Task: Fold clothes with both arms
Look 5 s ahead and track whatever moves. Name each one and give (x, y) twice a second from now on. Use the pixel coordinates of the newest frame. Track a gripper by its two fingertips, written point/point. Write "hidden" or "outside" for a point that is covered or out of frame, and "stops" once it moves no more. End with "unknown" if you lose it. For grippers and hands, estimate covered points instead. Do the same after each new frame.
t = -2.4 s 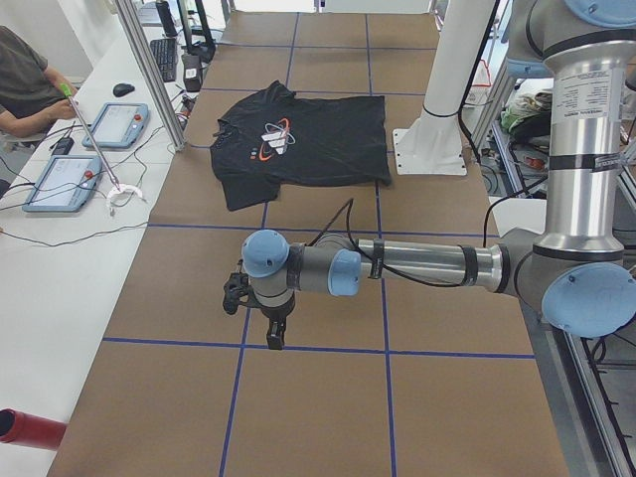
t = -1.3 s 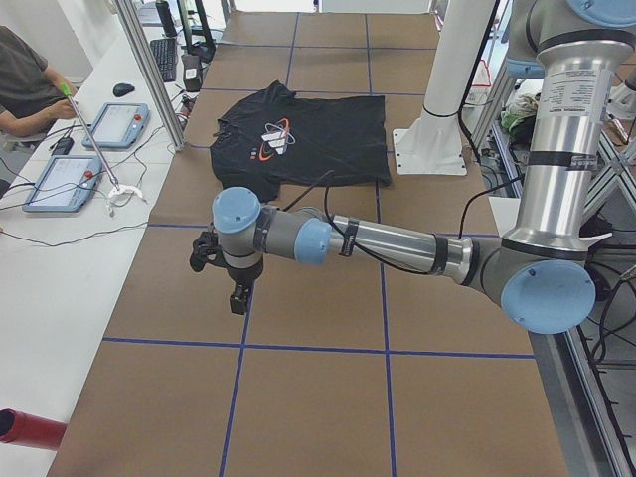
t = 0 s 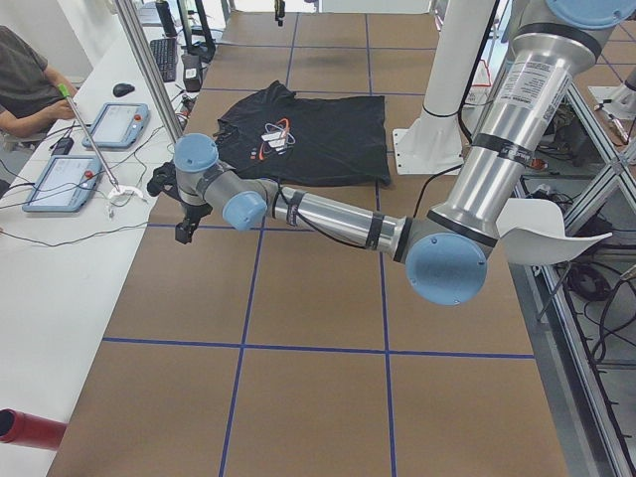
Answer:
robot's left gripper: (189, 238)/(207, 213) (188, 236)/(203, 209) (190, 234)/(203, 207) (190, 232)/(202, 205) (190, 229)/(202, 202) stops
robot's right gripper: (281, 26)/(278, 21) (271, 47)/(269, 41) (271, 71)/(269, 64) (276, 82)/(273, 75) (277, 84)/(275, 77) (277, 85)/(276, 80) (277, 86)/(276, 81) (277, 84)/(277, 84) (272, 80)/(272, 80) (266, 83)/(266, 83) (254, 104)/(254, 104)

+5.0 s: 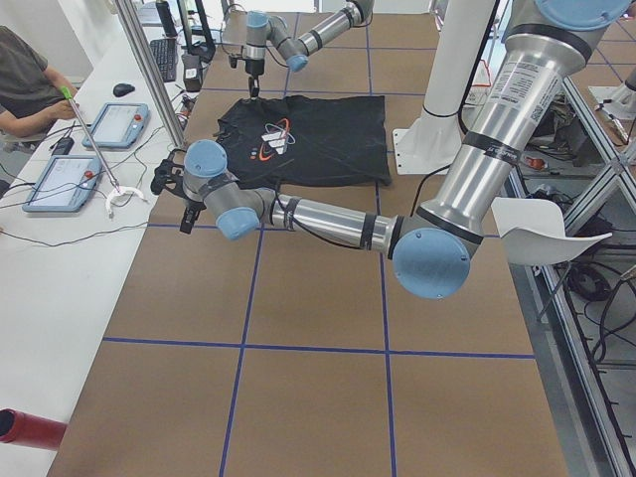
robot's left gripper: (188, 226)/(200, 199) (188, 226)/(200, 199) (189, 226)/(200, 199) (200, 215)/(210, 189) (216, 204)/(223, 181) (224, 207)/(230, 188) (225, 209)/(230, 192) (225, 210)/(230, 195) (229, 209)/(233, 196) (230, 209)/(233, 198) (231, 205)/(232, 201)
robot's right gripper: (254, 104)/(254, 104) (249, 113)/(249, 113) (248, 114)/(247, 108) (239, 90)/(241, 84) (241, 80)/(243, 75) stops

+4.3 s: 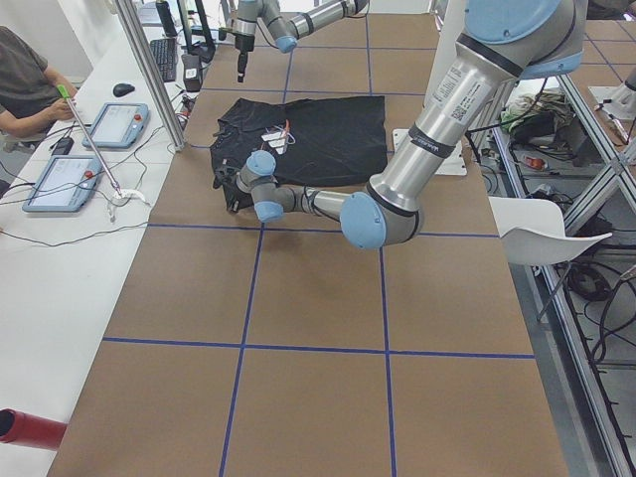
robot's left gripper: (230, 209)/(233, 198) (230, 207)/(233, 199) (231, 202)/(231, 202) (231, 190)/(231, 190) (241, 168)/(241, 168) (256, 142)/(256, 142) (252, 135)/(252, 134) (246, 137)/(246, 136) (243, 132)/(243, 131) (242, 132)/(242, 131) (244, 130)/(243, 110)

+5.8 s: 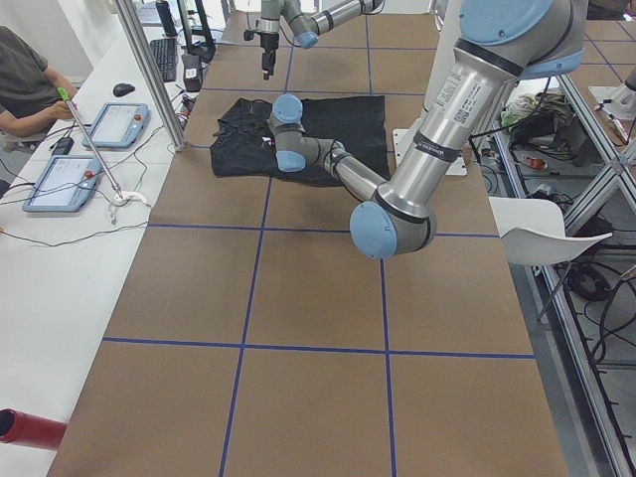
robot's left gripper: (274, 152)/(272, 128) (298, 167)/(296, 141) (300, 169)/(299, 143) (301, 167)/(299, 141) (301, 167)/(299, 141) (301, 166)/(299, 140) (300, 166)/(299, 140) (300, 166)/(299, 140) (301, 166)/(299, 140) (300, 166)/(299, 140) (319, 168)/(318, 143)
robot's right gripper: (268, 79)/(272, 74) (295, 77)/(301, 73) (337, 80)/(341, 75) (364, 94)/(365, 88) (377, 97)/(377, 89) (381, 99)/(382, 91) (381, 101)/(382, 94) (380, 101)/(381, 96) (380, 101)/(381, 97) (380, 99)/(380, 98) (378, 95)/(378, 95)

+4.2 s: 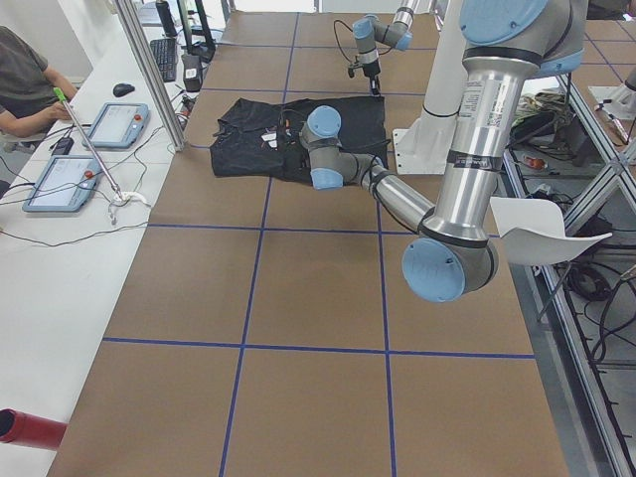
robot's left gripper: (300, 166)/(299, 140) (302, 166)/(301, 140) (330, 171)/(330, 146) (357, 178)/(357, 155) (373, 181)/(372, 159) (381, 182)/(380, 163) (382, 185)/(381, 168) (382, 176)/(382, 171) (386, 163)/(386, 162) (382, 154)/(382, 154) (381, 158)/(381, 158)
robot's right gripper: (381, 100)/(381, 98) (379, 98)/(379, 98) (378, 94)/(378, 94) (376, 91)/(376, 91) (374, 89)/(374, 89) (373, 89)/(373, 89) (372, 88)/(372, 88) (372, 87)/(372, 87) (372, 85)/(372, 85) (377, 77)/(377, 77) (385, 64)/(385, 64)

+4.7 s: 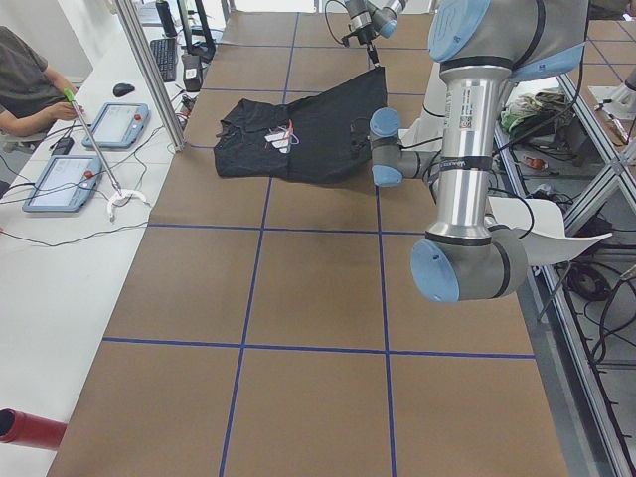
black printed T-shirt: (305, 133) (305, 133) (304, 134) (304, 134) (297, 132) (290, 130) (288, 126) (287, 127) (285, 128) stops
robot's left gripper: (378, 157)/(378, 157) (388, 155)/(388, 155) (396, 145)/(396, 145) (372, 135)/(372, 135) (346, 123)/(346, 123) (319, 116)/(319, 115) (300, 125)/(300, 124) (284, 134)/(283, 133) (263, 142)/(262, 141) (247, 152)/(247, 152) (241, 162)/(241, 162)
robot's right gripper: (381, 71)/(381, 71) (389, 60)/(389, 60) (389, 58)/(389, 58) (359, 59)/(359, 60) (330, 51)/(330, 51) (305, 39)/(305, 39) (289, 41)/(289, 41) (283, 56)/(283, 56) (277, 63)/(277, 63) (271, 74)/(271, 74) (268, 80)/(269, 80)

